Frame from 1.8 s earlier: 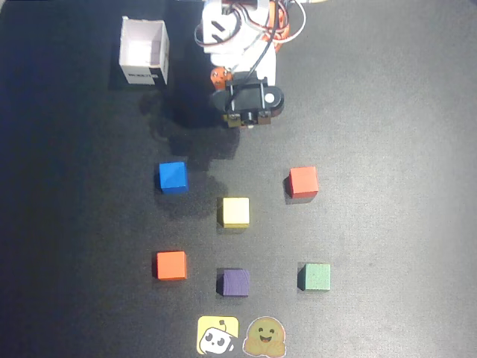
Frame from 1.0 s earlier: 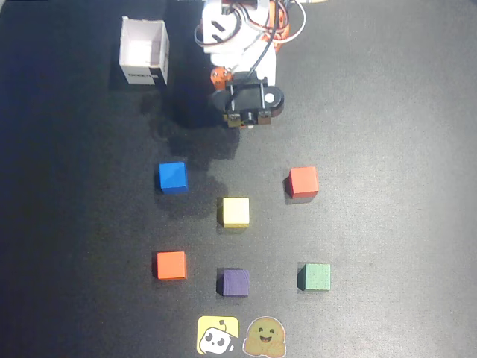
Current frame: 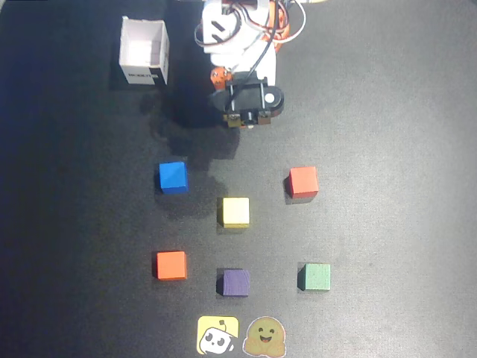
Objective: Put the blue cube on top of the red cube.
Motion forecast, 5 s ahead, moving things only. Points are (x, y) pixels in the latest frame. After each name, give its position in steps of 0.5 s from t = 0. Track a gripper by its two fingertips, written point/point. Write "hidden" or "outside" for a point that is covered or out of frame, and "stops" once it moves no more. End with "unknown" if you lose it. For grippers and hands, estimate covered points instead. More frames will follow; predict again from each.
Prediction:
gripper: (246, 125)/(245, 125) (246, 125)/(245, 125) (246, 125)/(245, 125) (246, 125)/(245, 125) (246, 125)/(245, 125) (246, 125)/(245, 125) (246, 128)/(239, 127) (239, 153)/(221, 152) (203, 173)/(185, 168) (187, 191)/(168, 186) (188, 191)/(163, 188)

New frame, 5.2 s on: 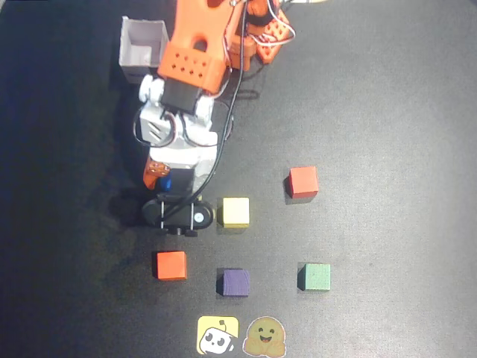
blue cube: (174, 177) (174, 177) (175, 178) (180, 181) (200, 187) (238, 197) (277, 207) (295, 203) (301, 190) (305, 179) (305, 177)
gripper: (190, 190)/(164, 187) (192, 186)/(167, 182) (191, 182)/(170, 178) (190, 179)/(176, 176) (215, 197)/(199, 194) (281, 204)/(265, 204) (310, 238)/(293, 240) (307, 202)/(291, 203) (315, 184)/(300, 186) (315, 178)/(299, 181) (316, 173)/(301, 176)

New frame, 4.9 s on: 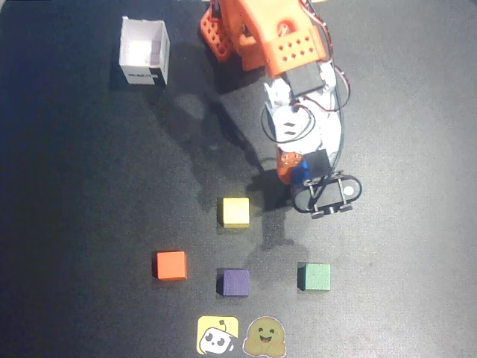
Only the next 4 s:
gripper: (314, 175)/(300, 177) (316, 175)/(301, 177) (316, 175)/(299, 178) (321, 178)/(301, 181) (316, 172)/(295, 175) (254, 156)/(254, 156) (245, 132)/(245, 132) (246, 124)/(245, 124) (246, 124)/(245, 124)

